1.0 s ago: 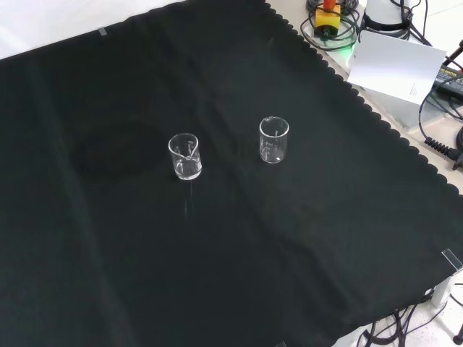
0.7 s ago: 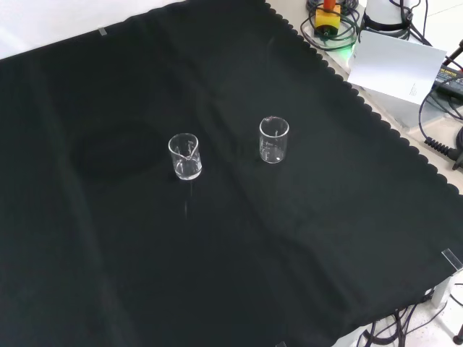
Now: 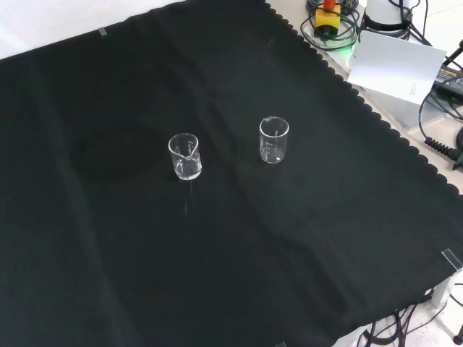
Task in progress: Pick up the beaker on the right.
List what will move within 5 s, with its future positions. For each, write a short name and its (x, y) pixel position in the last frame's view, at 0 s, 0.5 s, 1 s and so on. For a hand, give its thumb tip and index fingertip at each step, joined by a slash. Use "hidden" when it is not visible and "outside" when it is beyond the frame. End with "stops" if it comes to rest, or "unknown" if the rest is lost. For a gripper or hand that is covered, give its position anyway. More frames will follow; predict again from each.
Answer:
white robot hand: outside outside (209, 18)/(159, 4) (201, 56)/(146, 46) (197, 74)/(138, 66) (200, 98)/(143, 95) (203, 121)/(148, 125) (206, 130)/(151, 136) (210, 137)/(155, 146) (208, 140)/(157, 149) (208, 145)/(160, 153)

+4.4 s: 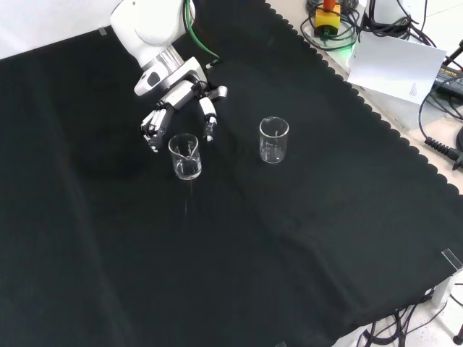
clear glass beaker: (185, 156) (185, 156) (185, 156) (185, 156) (185, 156) (185, 156) (186, 156) (187, 155) (188, 155) (188, 138) (188, 121)
white robot hand: (208, 140)/(157, 148) (208, 144)/(159, 152) (208, 149)/(161, 157) (205, 153)/(164, 158) (205, 155)/(164, 162) (205, 155)/(163, 165) (205, 157)/(164, 167) (205, 158)/(168, 166) (209, 159)/(171, 166) (210, 143)/(170, 148) (211, 127)/(170, 131)

